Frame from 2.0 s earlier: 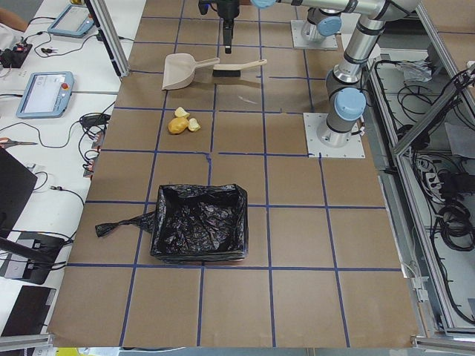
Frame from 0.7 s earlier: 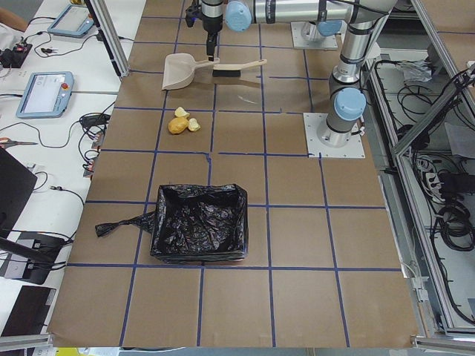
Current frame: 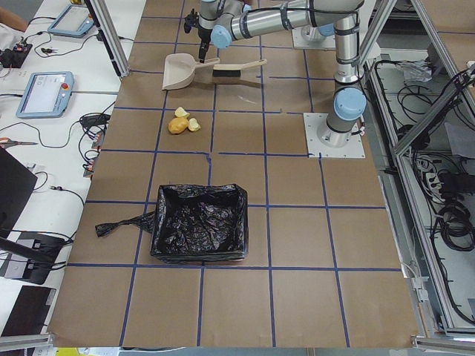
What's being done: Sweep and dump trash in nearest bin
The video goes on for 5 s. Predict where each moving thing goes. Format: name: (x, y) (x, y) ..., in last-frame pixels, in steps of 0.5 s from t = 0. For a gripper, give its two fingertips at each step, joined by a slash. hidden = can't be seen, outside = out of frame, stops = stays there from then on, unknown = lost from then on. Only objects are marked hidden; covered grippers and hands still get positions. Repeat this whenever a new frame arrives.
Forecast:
beige dustpan: (183, 70) (183, 70) (183, 70) (183, 70) (181, 70) (176, 70) (171, 70) (169, 76) (167, 84) (171, 99) (181, 119)
robot's left gripper: (202, 63)/(206, 50) (208, 65)/(211, 53) (212, 68)/(214, 56) (212, 68)/(214, 58) (212, 67)/(213, 61) (209, 65)/(210, 60) (196, 62)/(197, 57) (189, 62)/(190, 57) (190, 70)/(192, 65) (197, 86)/(200, 80) (208, 121)/(213, 115)
robot's right gripper: outside outside outside outside outside outside (234, 6)/outside (241, 25)/(239, 15) (243, 49)/(241, 38) (251, 65)/(248, 55) (254, 70)/(252, 60)

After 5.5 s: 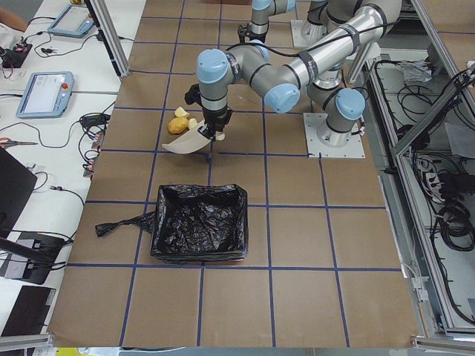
beige dustpan: (189, 139) (188, 144) (187, 148) (186, 150) (185, 150) (183, 149) stops
beige brush with black bristles: hidden hidden hidden (222, 61) (215, 61) (208, 72) (198, 94) (189, 114) (183, 130) (186, 134) (198, 115)
orange potato-shaped lump: (178, 125) (178, 125) (178, 125) (178, 125) (178, 125) (178, 126) (178, 127) (177, 131) (175, 146) (178, 150) (179, 152)
pale yellow chunk: (181, 113) (181, 113) (181, 113) (181, 113) (181, 113) (181, 113) hidden hidden (178, 140) (181, 143) (181, 144)
robot's left gripper: (213, 142)/(220, 137) (209, 151)/(216, 147) (202, 157)/(210, 154) (201, 160)/(208, 157) (198, 161)/(206, 159) (195, 165)/(203, 163) (195, 167)/(202, 165) (196, 171)/(204, 168) (196, 171)/(204, 168) (197, 171)/(204, 168) (199, 174)/(206, 171)
robot's right gripper: (254, 69)/(253, 62) (254, 69)/(253, 66) (249, 65)/(248, 62) (242, 61)/(242, 58) (232, 71)/(234, 68) (224, 94)/(227, 91) (218, 111)/(221, 107) (212, 119)/(213, 115) (210, 126)/(209, 122) (215, 129)/(212, 126) (216, 111)/(214, 107)

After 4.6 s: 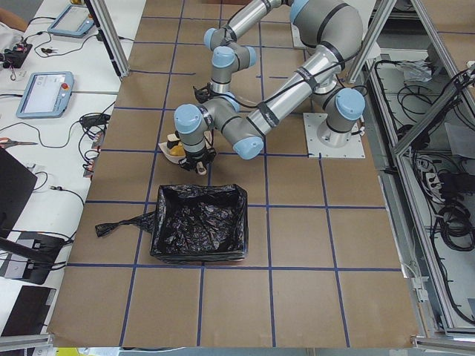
beige dustpan: (180, 151) (181, 152) (180, 152) (177, 151) (174, 150) (171, 149) (168, 148) (166, 148) (164, 148) (165, 155) (167, 162)
beige brush with black bristles: (188, 134) (201, 108) (214, 85) (224, 71) (232, 64) (236, 67) stops
orange potato-shaped lump: (179, 151) (179, 152) (178, 152) (175, 150) (173, 148) (169, 147) (167, 146) (164, 146) (161, 147) (162, 158) (162, 170)
pale yellow chunk: (182, 144) (181, 144) (179, 144) (176, 142) (173, 140) (170, 139) (167, 138) (164, 138) (161, 138) (159, 148) (157, 157)
pale yellow chunk: hidden hidden hidden hidden hidden hidden hidden hidden (177, 141) (179, 147) (180, 154)
robot's left gripper: (198, 172)/(205, 169) (199, 174)/(207, 171) (198, 173)/(206, 170) (195, 169)/(203, 166) (193, 166)/(200, 162) (190, 162)/(197, 159) (187, 160)/(194, 156) (185, 158)/(192, 154) (184, 157)/(191, 153) (185, 158)/(192, 153) (195, 173)/(202, 166)
robot's right gripper: (215, 127)/(212, 123) (219, 104)/(218, 101) (240, 77)/(239, 73) (248, 63)/(247, 59) (254, 63)/(254, 60) (256, 67)/(256, 64) (257, 69)/(257, 65) (257, 71)/(257, 67) (257, 71)/(256, 65) (248, 68)/(247, 58) (235, 47)/(234, 35)

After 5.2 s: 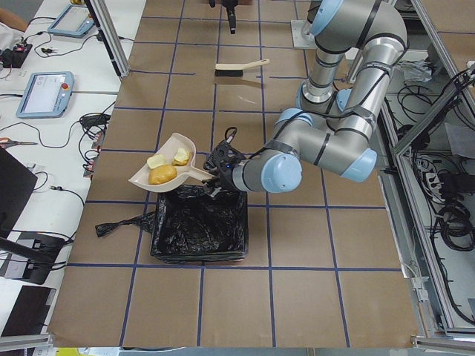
beige dustpan: (168, 165) (192, 188) (216, 210) (228, 223) (225, 226) (210, 198) (191, 162) (170, 121) (157, 88) (157, 71) (162, 67)
orange potato-shaped lump: (163, 174) (185, 195) (207, 217) (212, 230) (196, 234) (195, 236) (198, 237) stops
pale yellow chunk: (156, 161) (179, 182) (202, 203) (214, 214) hidden hidden (215, 233) stops
pale yellow chunk: (181, 156) (204, 177) (227, 197) (230, 210) (212, 215) (209, 217) stops
robot's left gripper: (205, 183)/(211, 174) (249, 216)/(253, 206) (271, 221)/(275, 211) (266, 223)/(271, 214) (257, 220)/(263, 211) (249, 196)/(255, 187) (214, 146)/(221, 138) (186, 105)/(193, 99) (175, 80)/(180, 75) (175, 65)/(180, 60) (180, 59)/(183, 54)
robot's right gripper: (232, 34)/(230, 23) (225, 5)/outside outside outside outside outside stops

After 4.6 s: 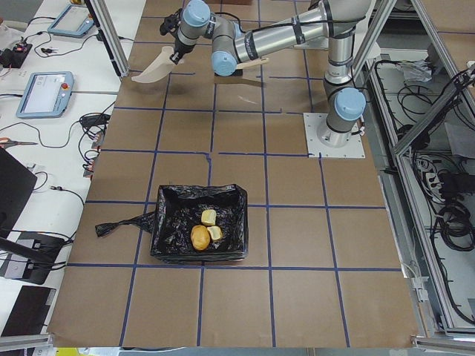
beige dustpan: (157, 67) (164, 67) (171, 67) (173, 66) (176, 66) (179, 66) (182, 66) (184, 66) stops
robot's left gripper: (176, 63)/(180, 58) (183, 58)/(186, 54) (192, 59)/(195, 55) (196, 57)/(198, 52) (201, 55)/(203, 50) (206, 58)/(208, 53) (207, 58)/(209, 54) (208, 57)/(210, 53) (209, 57)/(210, 53) (207, 57)/(210, 48) (199, 59)/(204, 47)

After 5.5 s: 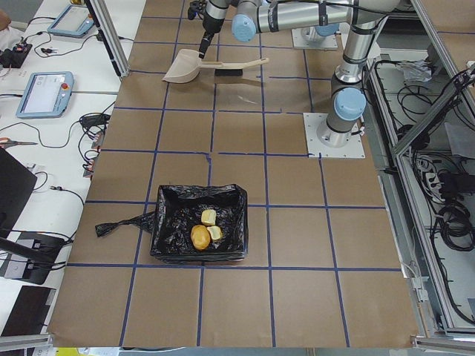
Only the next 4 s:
robot's left gripper: (202, 58)/(208, 45) (212, 53)/(215, 39) (218, 54)/(219, 39) stops

